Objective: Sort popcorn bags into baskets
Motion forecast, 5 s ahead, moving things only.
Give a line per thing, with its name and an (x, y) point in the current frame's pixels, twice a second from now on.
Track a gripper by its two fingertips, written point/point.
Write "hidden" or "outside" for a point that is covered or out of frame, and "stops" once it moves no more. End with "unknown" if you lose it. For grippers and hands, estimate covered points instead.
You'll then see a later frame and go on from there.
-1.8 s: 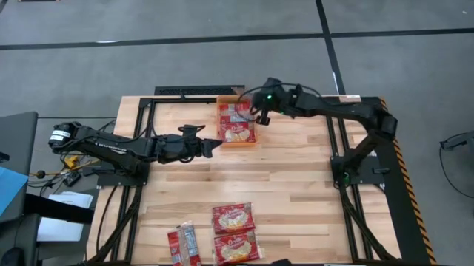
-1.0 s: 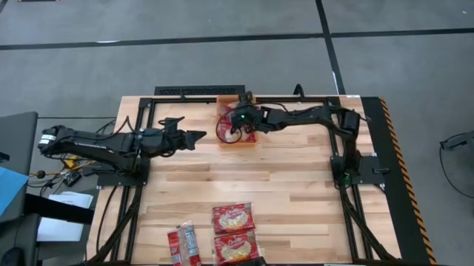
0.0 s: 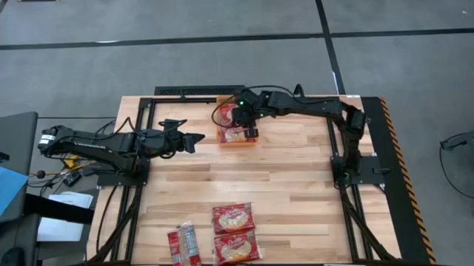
red popcorn bag: (237, 131) (237, 128) (237, 125) (237, 119) (238, 113) stops
robot's left gripper: (200, 133)/(205, 135) (199, 137)/(204, 138) (198, 137)/(203, 138) (197, 142)/(203, 143) stops
robot's right gripper: (239, 123)/(238, 116) (240, 127)/(240, 125) (237, 124)/(237, 123) (230, 114)/(230, 113) (248, 101)/(249, 101) (249, 111)/(249, 110) (251, 107)/(252, 106) (251, 112)/(251, 111) (237, 130)/(237, 130) (231, 126)/(231, 126) (231, 125)/(231, 125)

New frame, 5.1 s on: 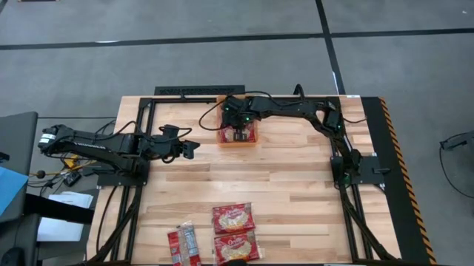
robot's left gripper: (194, 142)/(200, 144) (194, 143)/(200, 144) (193, 143)/(199, 145) (192, 143)/(198, 145) (196, 143)/(201, 145) (224, 132)/(224, 132) (236, 130)/(236, 130) (225, 126)/(225, 126) (236, 127)/(236, 127) (231, 118)/(231, 118) (240, 124)/(240, 124)
robot's right gripper: (232, 126)/(232, 125) (231, 125)/(231, 124) (225, 127)/(225, 127) (228, 123)/(228, 122) (244, 121)/(244, 121) (270, 101)/(270, 100) (284, 101)/(284, 100) (285, 105)/(285, 104) stops

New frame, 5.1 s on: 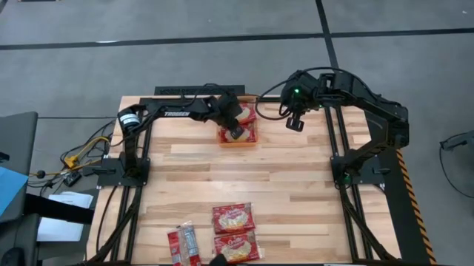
red popcorn bag: (233, 218) (233, 218) (233, 218) (233, 218) (233, 218) (233, 218) (234, 210) (238, 187) (237, 160) (235, 133) (235, 128)
red popcorn bag: (236, 248) (236, 248) (236, 248) (236, 248) (236, 248) (236, 248) (237, 241) (241, 223) stops
robot's left gripper: (239, 125)/(239, 125) (230, 123)/(230, 123) (231, 121)/(231, 121) (211, 136)/(211, 136) (192, 172)/(193, 176) (188, 181)/(193, 187) (190, 178)/(195, 183) (190, 174)/(196, 180) (190, 173)/(196, 179) (188, 171)/(194, 177) (186, 170)/(192, 177)
robot's right gripper: (286, 106)/(286, 106) (286, 106)/(286, 105) (286, 107)/(286, 105) (293, 139)/(293, 137) (257, 198)/(255, 187) (239, 234)/(234, 220) (240, 222)/(240, 209) (243, 198)/(243, 197) (238, 160)/(239, 160) (240, 126)/(240, 125) (237, 135)/(237, 134)

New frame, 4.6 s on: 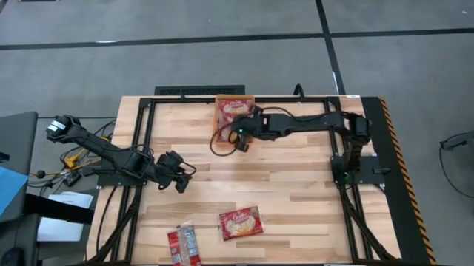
red popcorn bag: (241, 223) (241, 223) (241, 223) (241, 223) (241, 223) (241, 223) (241, 223) (241, 223) (244, 222) (251, 221) (257, 220)
red popcorn bag: (184, 247) (184, 247) (184, 247) (184, 247) (184, 247) (184, 247) (184, 247) (184, 247) (194, 237) (212, 221) (230, 205)
robot's left gripper: (187, 171)/(193, 177) (186, 170)/(192, 177) (185, 171)/(191, 178) (185, 169)/(192, 175) (185, 166)/(192, 171) (186, 165)/(193, 169) (186, 164)/(193, 168) (179, 208)/(180, 215) (167, 240)/(165, 251) (177, 259)/(177, 260) (215, 213)/(215, 213)
robot's right gripper: (239, 127)/(239, 126) (236, 135)/(237, 132) (226, 141)/(228, 131) (233, 143)/(233, 142) (236, 137)/(237, 136) (235, 139)/(235, 137) (242, 138)/(242, 134) (259, 180)/(258, 177) (262, 213)/(262, 209) (266, 220)/(266, 216) (258, 211)/(258, 207)

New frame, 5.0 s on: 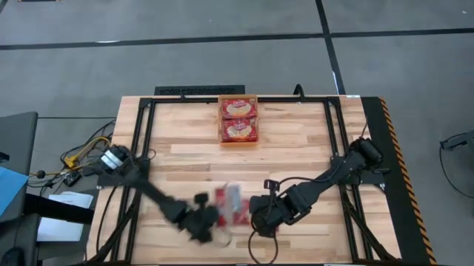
red popcorn bag: (257, 220) (268, 214) (279, 208) (290, 202) stops
red popcorn bag: (230, 205) (236, 197) (242, 189) (247, 181) (250, 178) (249, 176) (246, 168) (243, 148) (241, 131) (240, 127) (242, 127)
robot's left gripper: (215, 213)/(215, 213) (218, 193)/(218, 193) (199, 182)/(199, 182) (193, 180)/(195, 184) (190, 179)/(193, 183) (189, 179)/(192, 184) (192, 172)/(195, 177) (194, 152)/(199, 159) (189, 148)/(190, 157) (191, 145)/(191, 154) (194, 141)/(193, 149)
robot's right gripper: (258, 211)/(258, 207) (251, 205)/(251, 193) (255, 201)/(250, 190) (254, 199)/(248, 189) (254, 193)/(250, 185) (255, 193)/(255, 193) (250, 172)/(250, 172) (251, 148)/(250, 147) (243, 129)/(243, 129) (239, 125)/(239, 124) (243, 117)/(243, 117)

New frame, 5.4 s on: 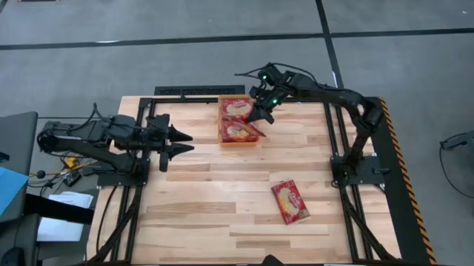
red popcorn bag: (290, 202) (290, 202) (290, 202) (290, 202) (290, 202) (290, 202) (287, 199) (284, 196) (280, 192) (255, 130) (239, 100)
red popcorn bag: (244, 127) (238, 133) (236, 136) (236, 136) stops
robot's left gripper: (193, 137)/(194, 145) (193, 131)/(194, 138) (191, 129)/(193, 137) (189, 132)/(192, 139) (188, 129)/(191, 136) (187, 127)/(190, 134) (187, 129)/(190, 136) stops
robot's right gripper: (245, 122)/(245, 122) (240, 116)/(240, 114) (241, 140)/(241, 134) (241, 156)/(241, 156) (243, 140)/(243, 139) (269, 157)/(269, 155) (288, 196)/(297, 190) (290, 201)/(299, 195) (284, 189)/(285, 188) (257, 115)/(257, 114) (241, 91)/(241, 90)

